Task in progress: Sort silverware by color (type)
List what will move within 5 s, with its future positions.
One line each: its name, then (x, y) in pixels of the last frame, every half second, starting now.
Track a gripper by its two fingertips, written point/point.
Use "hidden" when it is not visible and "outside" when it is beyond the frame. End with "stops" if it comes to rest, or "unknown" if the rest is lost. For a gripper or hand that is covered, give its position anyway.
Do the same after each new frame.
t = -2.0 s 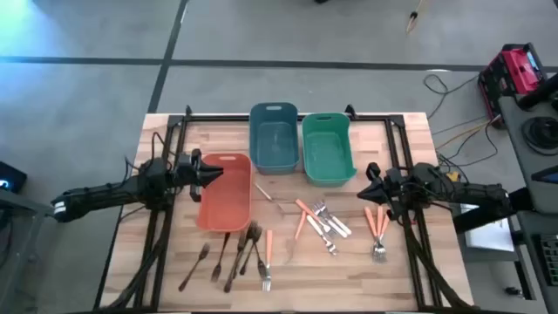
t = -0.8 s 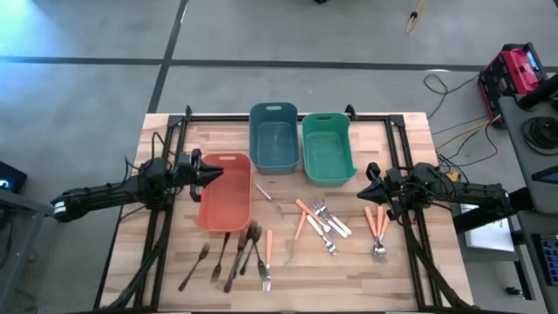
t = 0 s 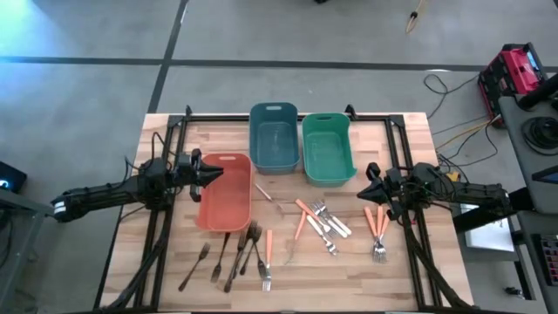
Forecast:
robot's left gripper: (224, 170)/(224, 172) (224, 170)/(224, 172) (224, 170)/(224, 172) (222, 167)/(222, 169) (202, 151)/(201, 153) (232, 148)/(232, 150) (247, 168)/(247, 171) (246, 181)/(246, 183) (253, 185)/(253, 188) (249, 176)/(249, 179) (253, 172)/(253, 174)
robot's right gripper: (353, 198)/(353, 198) (353, 198)/(353, 198) (358, 182)/(358, 182) (349, 170)/(349, 170) (320, 166)/(320, 166) (310, 171)/(310, 171) (322, 194)/(322, 194) (321, 232)/(321, 232) (359, 219)/(359, 219) (350, 215)/(350, 215) (333, 212)/(333, 212)

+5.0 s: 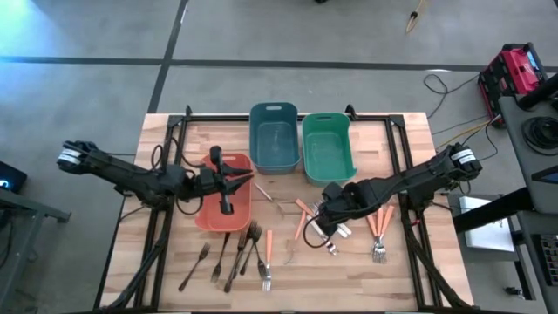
white-handled fork: (335, 218) (335, 218) (335, 218) (335, 218) (335, 218) (335, 218) (335, 218) (335, 217) (333, 216) (325, 212) (315, 201)
robot's right gripper: (333, 212)/(333, 212) (325, 207)/(325, 206) (324, 214)/(329, 209) (332, 215)/(337, 210) (337, 215)/(342, 209) (332, 216)/(337, 210) (334, 216)/(340, 210) (331, 218)/(336, 212) (333, 218)/(336, 215) (333, 216)/(334, 215) (308, 200)/(309, 200)

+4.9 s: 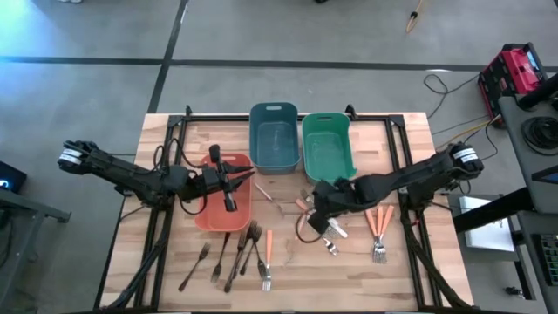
white-handled fork: (319, 208) (296, 173) (273, 137) (272, 126) (272, 130) (270, 140) (276, 142) (274, 139) (272, 137) (271, 138) (270, 142)
robot's left gripper: (253, 168)/(254, 171) (245, 168)/(246, 171) (234, 165)/(235, 168) (227, 155)/(228, 157) stops
robot's right gripper: (316, 207)/(316, 206) (283, 178)/(283, 177) (262, 136)/(262, 135) (273, 118)/(274, 118) (270, 125)/(271, 125) (269, 135)/(270, 135) (275, 138)/(275, 137) (277, 140)/(278, 140) (271, 133)/(272, 133) (269, 132)/(270, 132) (267, 137)/(268, 136)

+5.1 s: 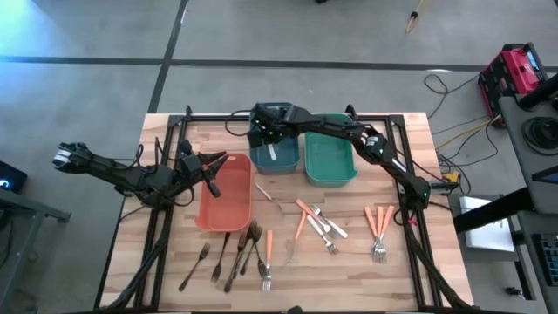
robot's left gripper: (226, 153)/(228, 155) (226, 153)/(228, 155) (226, 153)/(228, 155) (226, 152)/(227, 154) (225, 152)/(227, 153) (226, 152)/(227, 154) (226, 152)/(227, 154) (226, 152)/(227, 154) (234, 172)/(234, 174) (252, 212)/(252, 214) (221, 248)/(222, 250)
robot's right gripper: (268, 138)/(269, 138) (273, 141)/(274, 141) (268, 137)/(269, 136) (273, 142)/(274, 141) (275, 143)/(276, 143) (275, 144)/(276, 143) (273, 143)/(277, 142) (268, 137)/(273, 135) (276, 135)/(278, 132) (302, 172)/(303, 169) (310, 177)/(310, 174)

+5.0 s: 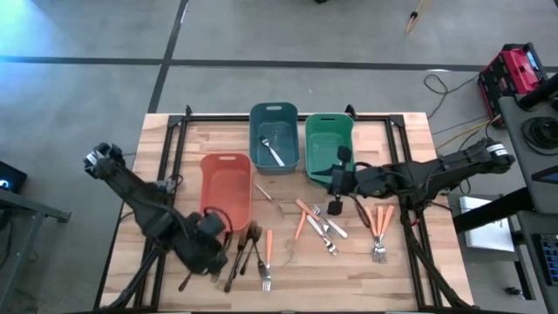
black fork: (195, 266) (195, 266) (195, 266) (195, 266) (195, 266) (195, 266) (196, 267) (197, 270) (198, 273) (208, 258) (229, 215)
robot's left gripper: (221, 248)/(222, 250) (194, 294)/(196, 295) (185, 283)/(187, 284) (197, 276)/(199, 277) (198, 275)/(199, 276) (195, 274)/(197, 275) (189, 268)/(198, 272) (192, 268)/(197, 270) (193, 275)/(193, 275) (208, 277)/(208, 277) (229, 216)/(229, 216)
robot's right gripper: (310, 177)/(310, 174) (306, 166)/(306, 162) (306, 169)/(307, 165) (308, 171)/(308, 168) (307, 172)/(308, 168) (305, 174)/(306, 171) (306, 174)/(306, 170) (306, 174)/(307, 170) (306, 174)/(307, 170) (307, 171)/(307, 168) (318, 167)/(318, 163)

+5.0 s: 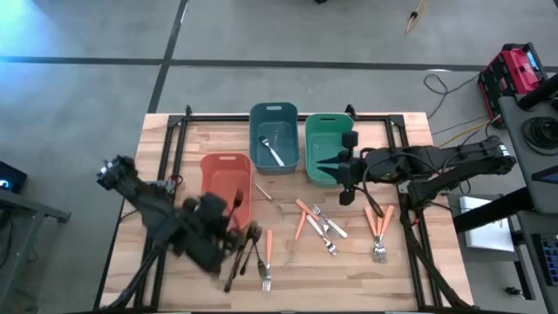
black fork: (229, 215) (230, 181) (229, 182) (226, 190) (224, 193) (223, 193) stops
robot's left gripper: (229, 216)/(229, 216) (232, 175)/(232, 175) (228, 188)/(228, 188) (226, 196)/(226, 196) (223, 197)/(223, 197) (220, 196)/(220, 196) (219, 196)/(220, 197) (219, 195)/(220, 196) (226, 187)/(228, 188) (231, 164)/(232, 166) (242, 183)/(242, 185)
robot's right gripper: (318, 167)/(318, 163) (330, 163)/(330, 159) (329, 160)/(330, 157) (329, 155)/(329, 152) (329, 155)/(329, 152) (329, 156)/(329, 152) (329, 155)/(329, 152) (329, 155)/(329, 152) (329, 153)/(330, 149) (327, 124)/(329, 121) (330, 134)/(331, 132)

